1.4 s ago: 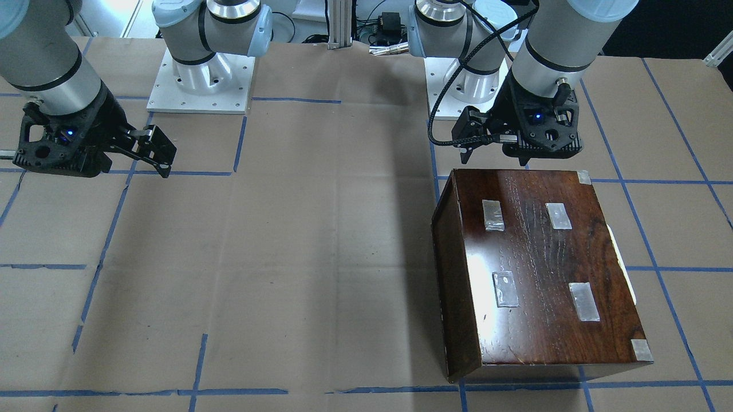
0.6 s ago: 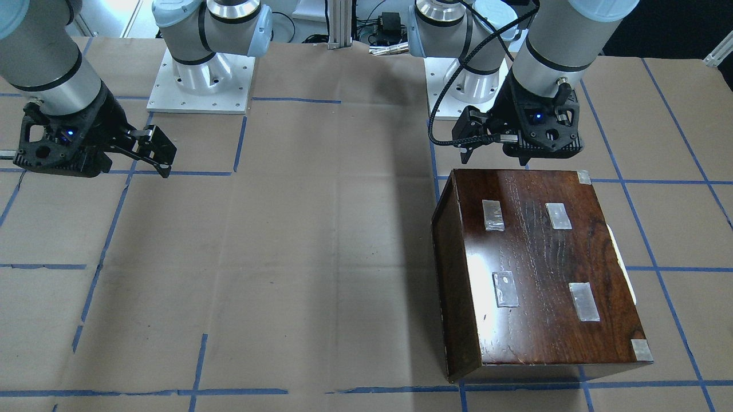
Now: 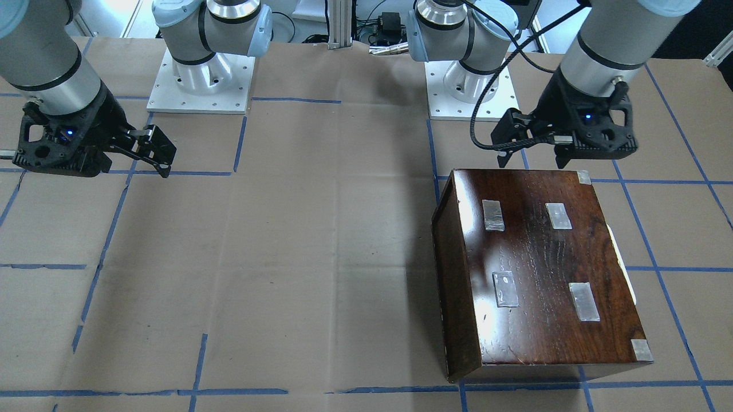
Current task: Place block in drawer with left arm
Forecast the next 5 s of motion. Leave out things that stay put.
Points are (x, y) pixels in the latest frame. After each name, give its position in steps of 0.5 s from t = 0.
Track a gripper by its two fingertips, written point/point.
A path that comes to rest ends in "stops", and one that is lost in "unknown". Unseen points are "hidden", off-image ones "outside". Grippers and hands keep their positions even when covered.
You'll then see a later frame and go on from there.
light wooden drawer: (552, 272) (552, 272) (552, 272) (552, 272) (552, 272) (552, 272) (552, 272) (552, 272) (554, 272) (565, 272) (577, 272)
robot's left gripper: (558, 164)/(505, 164) (644, 167)/(595, 171) (685, 173)/(641, 176) (693, 205)/(653, 202) (678, 234)/(641, 228) (660, 248)/(626, 240) (647, 256)/(616, 248) (640, 261)/(610, 254) (642, 265)/(611, 258) (651, 270)/(619, 264) (664, 270)/(631, 264)

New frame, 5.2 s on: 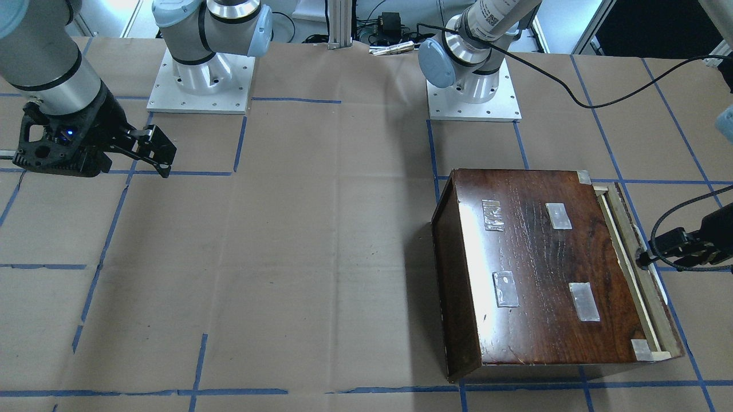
light wooden drawer: (582, 272) (595, 272) (608, 272) (618, 272) (624, 272) stops
robot's left gripper: (673, 268)/(639, 262) (687, 263)/(653, 258) (700, 266)/(666, 262) (717, 266)/(683, 263) (728, 262)/(693, 258) outside outside outside outside outside outside

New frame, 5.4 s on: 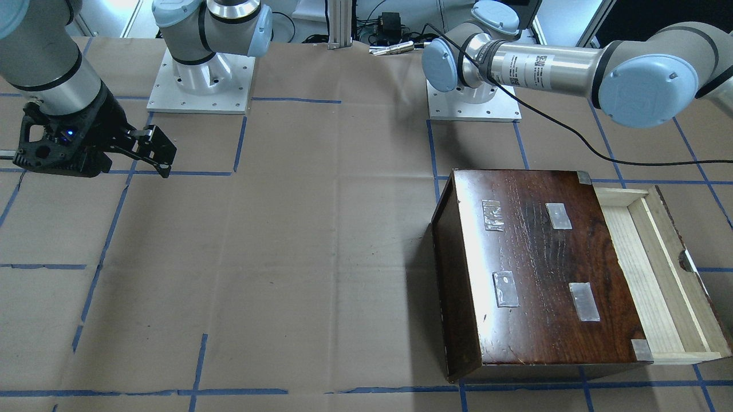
yellow block: hidden hidden hidden hidden hidden hidden (731, 253) (703, 245) (668, 253) (655, 259) (645, 264)
robot's left gripper: outside outside outside outside outside outside outside (709, 240)/(686, 244) (669, 254)/(645, 258) (651, 259)/(628, 262) (655, 260)/(630, 263)

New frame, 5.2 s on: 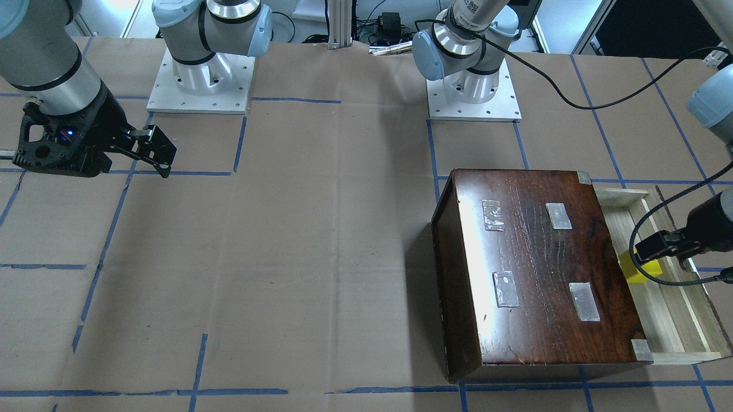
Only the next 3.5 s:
robot's left gripper: (673, 257)/(636, 262) (694, 247)/(649, 253) (689, 221)/(641, 228) (627, 196)/(577, 205) (546, 180)/(493, 186) (511, 168)/(459, 169) (512, 163)/(459, 162) (514, 163)/(461, 162)

